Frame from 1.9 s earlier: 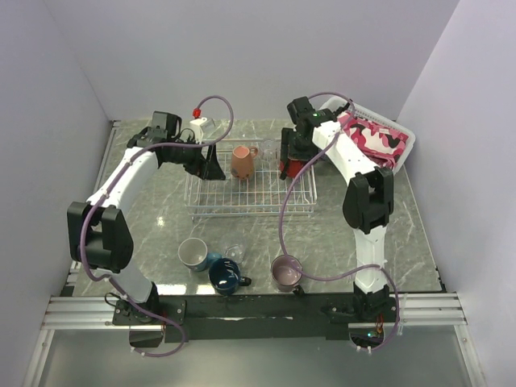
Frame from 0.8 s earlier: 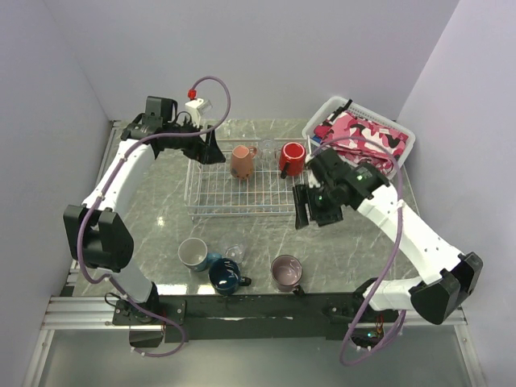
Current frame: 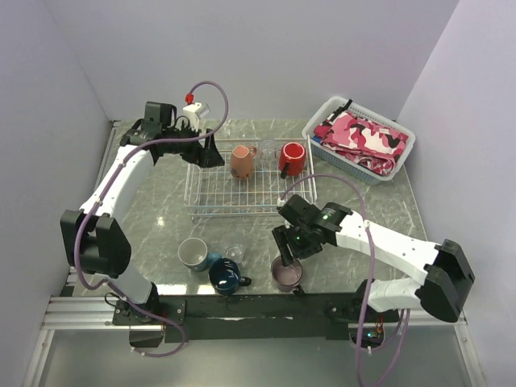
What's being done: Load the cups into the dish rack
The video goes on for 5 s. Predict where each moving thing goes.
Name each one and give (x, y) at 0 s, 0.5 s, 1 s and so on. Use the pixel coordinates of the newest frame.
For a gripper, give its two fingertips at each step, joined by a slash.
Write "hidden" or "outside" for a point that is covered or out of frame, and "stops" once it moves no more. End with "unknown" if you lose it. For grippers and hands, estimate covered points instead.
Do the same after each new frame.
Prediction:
mauve mug with black handle: (286, 273) (280, 264) (276, 230) (273, 108) (249, 98) (245, 80) (247, 69) (247, 71) (241, 69) (240, 70) (209, 53)
robot's left gripper: (208, 155)/(224, 163) (207, 153)/(223, 161) (204, 145)/(222, 153) (207, 111)/(207, 103) (228, 125)/(227, 114) (232, 113)/(235, 100) (260, 105)/(262, 89) (245, 93)/(245, 84) (246, 92)/(245, 78) (245, 91)/(245, 88) (216, 78)/(217, 76)
robot's right gripper: (284, 264)/(302, 257) (289, 258)/(289, 257) (283, 221)/(284, 220) (284, 102)/(285, 103) (259, 99)/(260, 100) (252, 81)/(253, 82) (251, 72)/(252, 73) (251, 79)/(252, 79) (243, 75)/(244, 76) (242, 76)/(242, 77) (269, 101)/(273, 105)

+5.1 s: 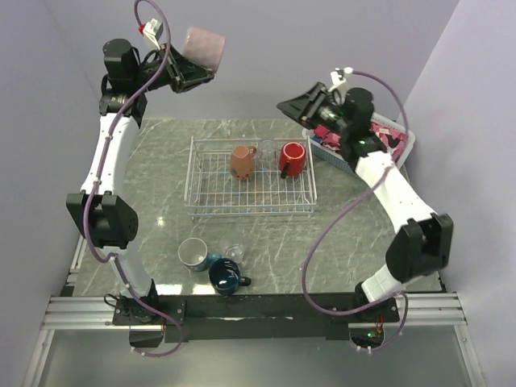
mauve mug with black handle: (203, 50) (256, 116) (280, 163) (291, 180) (295, 186) stops
robot's left gripper: (213, 75)/(214, 74) (247, 136)/(249, 137) (264, 177)/(265, 179) (277, 195)/(278, 197) (276, 195)/(277, 197) (275, 194)/(280, 202) (262, 146)/(270, 158) (193, 133)/(207, 141) (194, 148)/(207, 154) (190, 150)/(204, 157) (190, 151)/(204, 158)
robot's right gripper: (278, 105)/(282, 110) (311, 98)/(327, 105) (309, 116)/(327, 125) (314, 127)/(333, 137) (321, 129)/(340, 138) (320, 131)/(338, 141) (315, 143)/(336, 152) (256, 208)/(281, 196) (238, 220)/(259, 205) (239, 236)/(259, 221) (240, 240)/(251, 231)

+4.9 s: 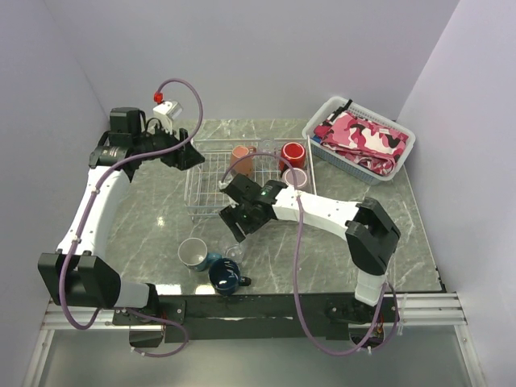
clear glass tumbler: (234, 248) (235, 244) (239, 193) (237, 143) (231, 128) (224, 119) (221, 116) (218, 111) (204, 65) (232, 97) (253, 144)
robot's left gripper: (190, 151)/(204, 158) (191, 151)/(204, 157) (185, 111)/(200, 113) (211, 119)/(205, 103) (222, 128)/(216, 115) (229, 129)/(222, 117) (227, 130)/(223, 120) (216, 117)/(212, 110) (222, 75)/(218, 83) (213, 92)/(228, 101) (234, 133)/(242, 150)
robot's right gripper: (238, 240)/(254, 228) (244, 237)/(244, 237) (256, 172)/(257, 172) (251, 136)/(251, 136) (239, 131)/(239, 132) (230, 122)/(230, 122) (229, 122)/(229, 123) (278, 120)/(285, 129) (300, 110)/(304, 117) (293, 113)/(299, 120) (296, 134)/(304, 139)

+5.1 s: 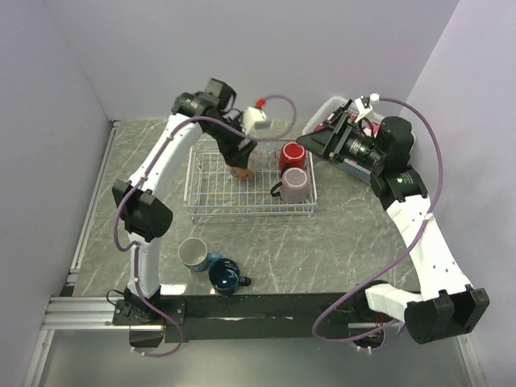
clear glass tumbler: (256, 154) (258, 169) (263, 172) (266, 169) (268, 168) (268, 168) (268, 168) hidden (268, 168) stops
robot's left gripper: (240, 149)/(246, 167) (237, 173)/(240, 190) (245, 176)/(249, 194) (252, 173)/(259, 189) (255, 169)/(265, 188) (261, 132)/(275, 148) (192, 122)/(210, 129) (173, 163)/(191, 166) (161, 173)/(183, 180) (158, 181)/(181, 190) (159, 185)/(182, 193)
robot's right gripper: (298, 139)/(305, 144) (308, 146)/(315, 152) (315, 152)/(321, 158) (316, 154)/(321, 159) (315, 153)/(321, 159) (314, 154)/(320, 161) (262, 173)/(276, 172) (246, 222)/(260, 213) (222, 266)/(235, 253) (228, 274)/(239, 261) (234, 275)/(239, 268)

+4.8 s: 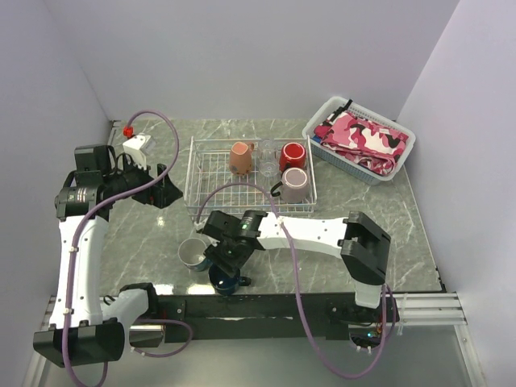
dark blue mug: (226, 277) (230, 280) (248, 211) (240, 146) (233, 99) (228, 84) (225, 81) (222, 77) (217, 88) (212, 103) (211, 134)
robot's left gripper: (159, 184)/(182, 193) (159, 184)/(182, 191) (169, 158)/(187, 163) (203, 124)/(216, 126) (207, 112)/(219, 115) (214, 114)/(224, 116) (224, 107)/(235, 108) (231, 105)/(238, 104) (234, 107)/(236, 107) (192, 111)/(195, 111) (205, 155)/(208, 155)
robot's right gripper: (228, 276)/(239, 263) (238, 272)/(239, 270) (258, 207)/(260, 207) (235, 132)/(235, 133) (226, 101)/(226, 102) (223, 91)/(222, 92) (216, 92)/(215, 94) (212, 92)/(211, 94) (215, 92)/(214, 95) (253, 115)/(253, 135) (264, 121)/(265, 140)

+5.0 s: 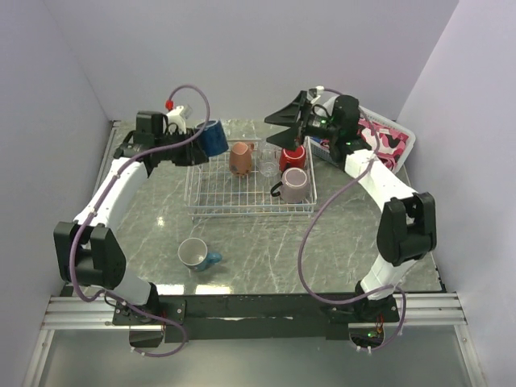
dark blue mug: (212, 139) (213, 139) (211, 148) (213, 154) (215, 161) (217, 164) stops
robot's left gripper: (204, 158)/(207, 158) (207, 158)/(211, 159) (205, 168)/(209, 168) (210, 177)/(213, 177) (210, 181)/(214, 181) (208, 186)/(221, 186) (212, 156)/(227, 157) (192, 132)/(208, 134) (170, 153)/(188, 159) (160, 163)/(181, 169) (154, 158)/(174, 161)
robot's right gripper: (266, 120)/(267, 138) (277, 123)/(278, 140) (281, 126)/(281, 144) (284, 131)/(284, 149) (284, 130)/(284, 148) (284, 131)/(285, 149) (278, 127)/(291, 137) (254, 194)/(277, 189) (215, 249)/(234, 234) (196, 252)/(214, 237) (194, 250)/(207, 240)

